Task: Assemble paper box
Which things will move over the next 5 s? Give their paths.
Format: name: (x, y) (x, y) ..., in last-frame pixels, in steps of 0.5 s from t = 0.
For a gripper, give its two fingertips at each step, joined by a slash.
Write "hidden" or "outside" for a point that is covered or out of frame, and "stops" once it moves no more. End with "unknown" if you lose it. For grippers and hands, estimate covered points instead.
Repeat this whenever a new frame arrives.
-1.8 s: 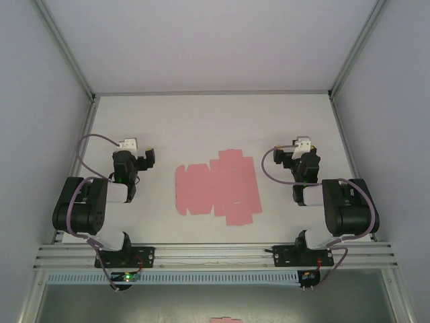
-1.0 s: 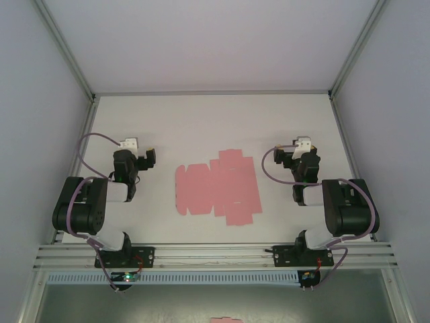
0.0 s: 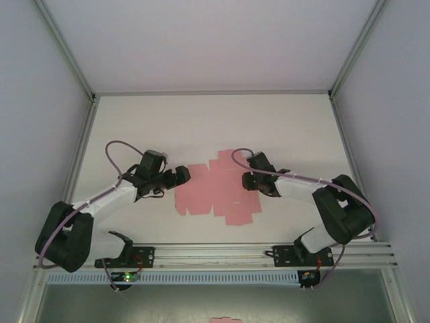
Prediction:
pink paper box: (219, 187) (219, 184) (218, 182) (219, 183) (217, 187) (219, 183) (221, 176) (221, 171) (218, 168) (219, 172) (220, 176)
robot's left gripper: (170, 184)/(189, 176) (176, 188)/(193, 180) (178, 179)/(191, 172) (183, 172)/(189, 169) (178, 183)/(183, 182) (179, 175)/(179, 175) (178, 168)/(178, 168) (175, 168)/(175, 169) (166, 163)/(166, 163) (137, 168)/(159, 164) (127, 154)/(152, 148)
robot's right gripper: (246, 179)/(252, 179) (244, 176)/(249, 176) (244, 174)/(248, 175) (243, 175)/(247, 176) (241, 178)/(245, 178) (240, 179)/(251, 180) (257, 166)/(272, 163) (253, 169)/(259, 164) (258, 168)/(258, 168) (249, 170)/(249, 170) (251, 169)/(251, 169)

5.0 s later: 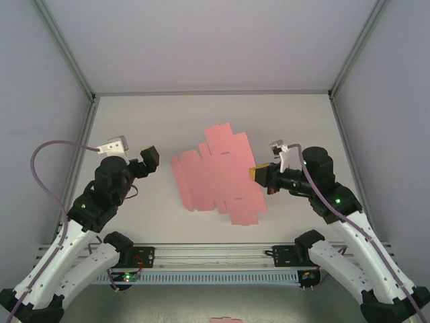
pink paper box: (220, 176) (222, 175) (220, 195) (218, 199) (215, 203) (214, 203) (214, 191) (213, 173) (212, 159) (207, 169) (208, 167)
robot's left gripper: (128, 154)/(152, 148) (131, 156)/(156, 150) (136, 160)/(161, 155) (189, 146)/(202, 158) (203, 153)/(209, 167) (210, 157)/(212, 163) (213, 154)/(215, 156) (222, 135)/(227, 138) (161, 136)/(187, 144) (179, 147)/(192, 155) (182, 146)/(192, 154)
robot's right gripper: (251, 169)/(251, 169) (248, 159)/(248, 159) (233, 163)/(233, 162) (227, 162)/(227, 162) (228, 167)/(228, 166) (227, 167)/(227, 167) (229, 160)/(229, 160) (232, 149)/(232, 149) (239, 146)/(239, 146) (234, 154)/(234, 154) (236, 154)/(236, 154)

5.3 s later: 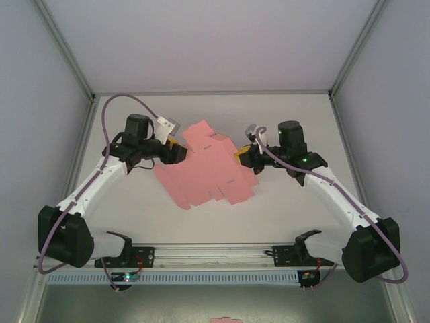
pink paper box: (208, 166) (208, 166) (211, 175) (218, 181) (215, 182) (216, 181) (219, 181) (222, 180) (219, 172) (216, 163) (214, 160)
robot's left gripper: (179, 144)/(189, 150) (189, 149)/(190, 150) (196, 158)/(196, 158) (207, 169)/(207, 169) (204, 162)/(218, 171) (167, 151)/(193, 154) (147, 164)/(169, 159) (172, 162)/(188, 162) (182, 156)/(196, 159) (177, 158)/(194, 164) (193, 163)/(198, 165)
robot's right gripper: (235, 154)/(235, 154) (237, 153)/(237, 153) (236, 154)/(236, 154) (237, 157)/(237, 157) (233, 154)/(233, 154) (227, 154)/(227, 153) (222, 163)/(222, 163) (223, 151)/(223, 151) (225, 148)/(225, 148) (226, 127)/(226, 127) (227, 130)/(227, 130)

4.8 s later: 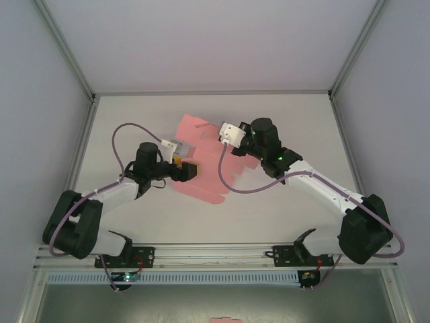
pink paper box: (214, 157) (214, 163) (215, 169) (217, 174) (221, 177) (226, 179) (228, 178) (229, 180) (230, 181) (231, 180) (232, 178)
robot's left gripper: (187, 161)/(199, 167) (199, 159)/(199, 159) (187, 171)/(195, 169) (151, 166)/(171, 159) (154, 155)/(173, 149) (189, 164)/(200, 166) (195, 167)/(204, 171) (200, 172)/(209, 179) (205, 166)/(216, 175) (205, 166)/(214, 173) (206, 162)/(217, 170)
robot's right gripper: (227, 130)/(227, 129) (217, 149)/(217, 149) (214, 147)/(214, 147) (217, 154)/(217, 154) (217, 153)/(217, 153) (219, 152)/(219, 152) (220, 153)/(220, 153) (223, 162)/(223, 162) (224, 161)/(224, 161) stops

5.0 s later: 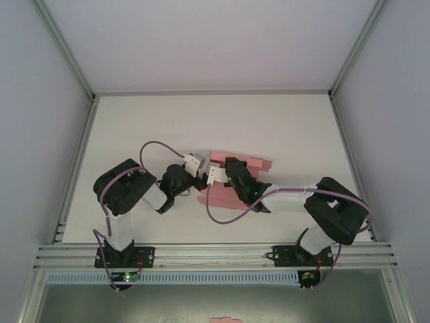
pink paper box: (232, 178) (231, 179) (227, 196) (230, 192) (233, 191) (236, 193) (236, 190) (236, 188) (235, 186) (234, 184) (237, 181)
robot's left gripper: (206, 162)/(217, 170) (216, 154)/(226, 165) (205, 160)/(220, 173) (175, 154)/(196, 161) (178, 164)/(194, 166) (204, 174)/(212, 183) (212, 172)/(220, 182) (215, 169)/(223, 177) (216, 167)/(218, 168) (215, 165)/(215, 165) (212, 158)/(212, 158)
robot's right gripper: (226, 160)/(226, 160) (226, 158)/(226, 158) (226, 165)/(226, 165) (231, 169)/(231, 169) (230, 162)/(230, 162) (232, 165)/(232, 165) (231, 166)/(231, 165) (231, 166)/(231, 166) (230, 165)/(230, 165) (229, 164)/(229, 164) (228, 160)/(228, 160)

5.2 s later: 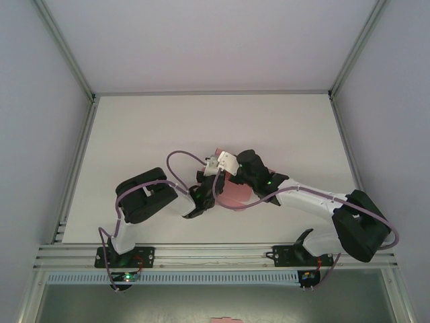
pink paper box: (239, 180) (233, 164) (226, 163) (219, 162) (212, 161) (212, 161) (212, 162) (211, 163) (210, 162) (212, 165) (218, 164)
robot's left gripper: (215, 161)/(215, 161) (210, 148)/(210, 148) (194, 150)/(194, 150) (199, 154)/(199, 154) (199, 145)/(199, 145) (199, 143)/(199, 143) (198, 149)/(198, 149) (196, 145)/(199, 145) (191, 144)/(199, 144) (192, 148)/(199, 150) (170, 153)/(187, 156)
robot's right gripper: (229, 162)/(231, 160) (231, 165)/(248, 143) (251, 152)/(273, 139) (230, 155)/(242, 143) (235, 147)/(235, 146) (233, 147)/(233, 147) (234, 149)/(235, 148) (235, 153)/(236, 153) (236, 154)/(236, 154) (238, 155)/(238, 155) (245, 149)/(246, 149)

